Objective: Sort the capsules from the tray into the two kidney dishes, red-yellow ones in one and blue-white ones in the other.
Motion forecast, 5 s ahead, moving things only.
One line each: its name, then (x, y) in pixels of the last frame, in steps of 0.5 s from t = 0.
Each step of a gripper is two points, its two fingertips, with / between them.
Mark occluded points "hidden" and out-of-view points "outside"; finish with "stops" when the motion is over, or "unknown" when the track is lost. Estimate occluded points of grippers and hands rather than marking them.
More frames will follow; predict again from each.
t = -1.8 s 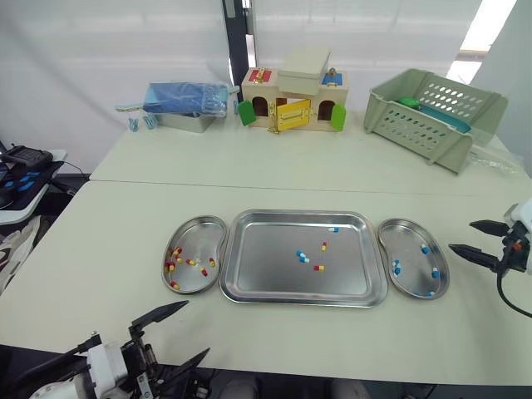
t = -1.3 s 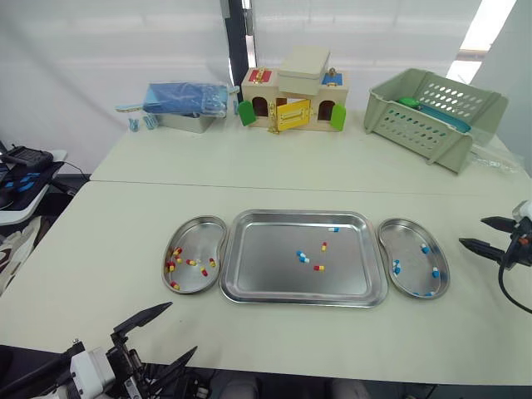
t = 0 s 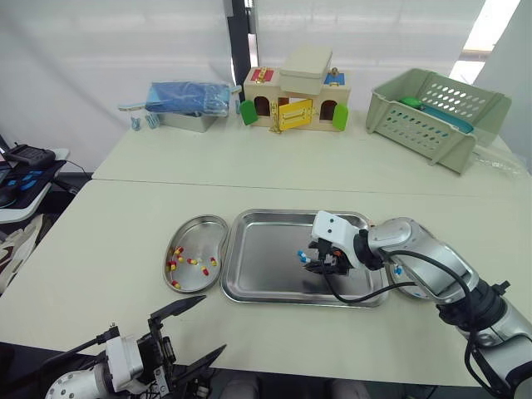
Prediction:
blue-white capsule: (306, 259) (304, 259) (302, 259) (300, 257) (338, 262) (385, 267) (415, 271) stops
left gripper: (207, 296)/(227, 344) (209, 298)/(229, 347) (210, 298)/(230, 347) (210, 298)/(230, 347) (222, 301)/(239, 353) (236, 304)/(249, 359) (232, 296)/(247, 348) (210, 289)/(232, 335) (196, 294)/(220, 338) (190, 296)/(217, 337) (194, 294)/(224, 331)
right gripper: (308, 245)/(303, 266) (305, 252)/(303, 265) (303, 254)/(302, 264) (301, 254)/(300, 261) (341, 252)/(338, 262) (391, 251)/(385, 265) (436, 239)/(424, 259) (454, 225)/(438, 248) (460, 222)/(445, 245) (418, 221)/(408, 247) (317, 224)/(313, 257)

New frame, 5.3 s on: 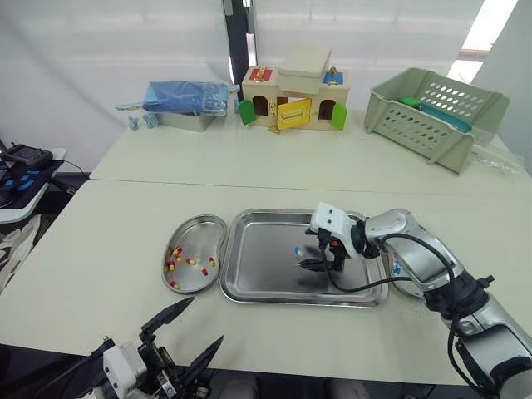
blue-white capsule: hidden hidden hidden (418, 272) (417, 271) (416, 270) (423, 284) (425, 287) (423, 286) stops
blue-white capsule: (298, 251) (298, 250) (296, 249) (306, 238) (352, 240) (422, 250) (419, 257) (418, 259) (415, 257) stops
left gripper: (194, 297)/(224, 335) (194, 298)/(224, 337) (196, 298)/(224, 338) (206, 296)/(233, 339) (220, 299)/(242, 349) (238, 307)/(251, 365) (236, 303)/(251, 360) (221, 289)/(242, 338) (96, 250)/(131, 277) (50, 246)/(87, 267) (124, 245)/(148, 272)
right gripper: (305, 232)/(297, 263) (299, 244)/(294, 262) (298, 246)/(297, 252) (307, 235)/(306, 241) (353, 238)/(352, 243) (422, 249)/(421, 254) (431, 243)/(419, 265) (441, 236)/(425, 263) (475, 242)/(458, 267) (486, 247)/(469, 271) (460, 268)/(445, 300)

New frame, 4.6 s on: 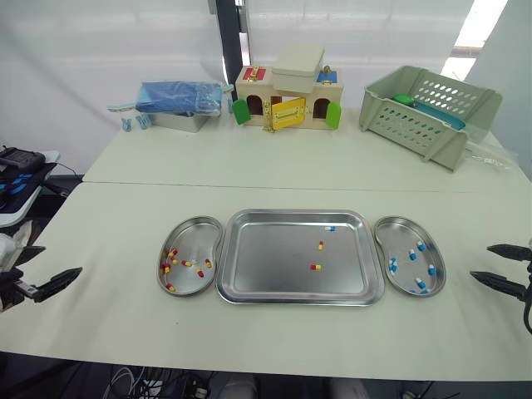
red-yellow capsule: (316, 267) (317, 267) (317, 267) (318, 267) (320, 268) (321, 273) (294, 254) (254, 237) (204, 246) (208, 260) (207, 260)
left gripper: (47, 248)/(82, 268) (143, 245)/(164, 273) (240, 241)/(246, 278) (295, 246)/(297, 285) (319, 257)/(321, 289) (323, 269)/(324, 278) (295, 252)/(296, 257) (254, 234)/(255, 239) (201, 238)/(208, 245) (180, 230)/(206, 251) (117, 222)/(150, 239)
right gripper: (486, 248)/(470, 272) (453, 273)/(438, 306) (420, 298)/(407, 341) (407, 305)/(393, 351) (407, 302)/(390, 345) (408, 301)/(391, 343) (402, 297)/(387, 341) (393, 292)/(382, 338) (385, 285)/(378, 332) (395, 282)/(385, 325) (444, 260)/(426, 294)

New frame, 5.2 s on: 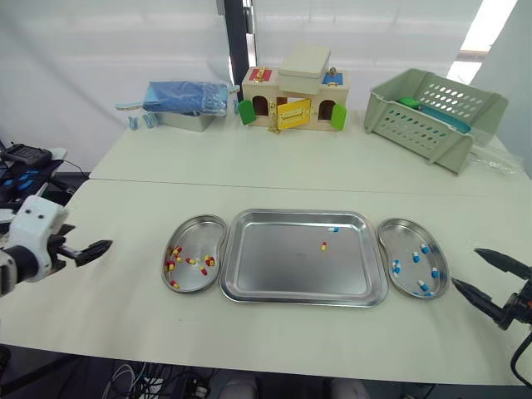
left gripper: (76, 226)/(113, 241) (61, 234)/(100, 247) (86, 221)/(122, 239) (168, 226)/(195, 248) (250, 232)/(268, 258) (317, 236)/(327, 264) (322, 238)/(332, 259) (325, 239)/(331, 252) (325, 239)/(330, 251) (324, 240)/(328, 250) (322, 241)/(326, 249)
right gripper: (474, 249)/(451, 278) (491, 243)/(465, 266) (479, 256)/(455, 284) (451, 266)/(428, 296) (424, 277)/(402, 309) (402, 284)/(380, 317) (402, 281)/(378, 313) stops

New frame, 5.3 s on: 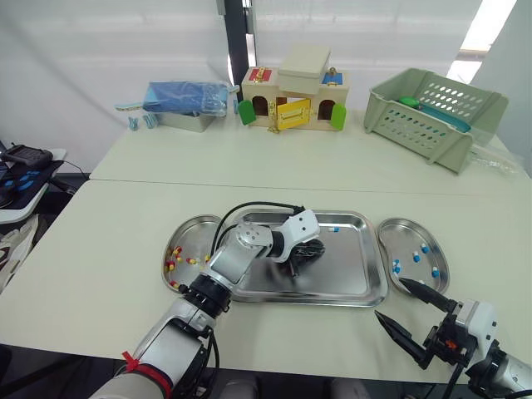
red-yellow capsule: (321, 244) (247, 234) (218, 240) (199, 250) (189, 255) stops
left gripper: (322, 242)/(325, 249) (247, 231)/(250, 235) (203, 223)/(215, 232) (167, 216)/(190, 232) (111, 222)/(144, 242) (75, 238)/(112, 259) (113, 236)/(148, 262) (154, 264)/(188, 297) (196, 298)/(229, 340) (201, 303)/(235, 344) (200, 302)/(234, 344)
right gripper: (398, 278)/(374, 310) (381, 293)/(369, 338) (391, 286)/(379, 331) (407, 273)/(394, 315) (449, 254)/(430, 286) (496, 232)/(471, 254) (494, 222)/(471, 244) (434, 216)/(418, 241) (360, 211)/(352, 240) (332, 221)/(330, 237) (333, 225)/(330, 237)

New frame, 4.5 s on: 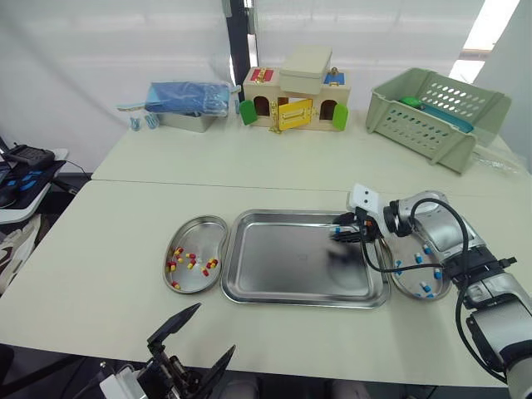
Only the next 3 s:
blue-white capsule: (335, 230) (334, 232) (346, 237) (403, 251) (416, 263) (415, 276) (409, 275)
left gripper: (201, 303)/(235, 344) (200, 302)/(234, 344) (206, 302)/(237, 347) (226, 304)/(248, 362) (233, 303)/(250, 363) (204, 284)/(226, 334) (117, 233)/(149, 258)
right gripper: (332, 221)/(330, 237) (333, 225)/(330, 237) (346, 234)/(344, 241) (403, 248)/(402, 254) (417, 252)/(414, 264) (427, 239)/(416, 267) (463, 234)/(446, 253)

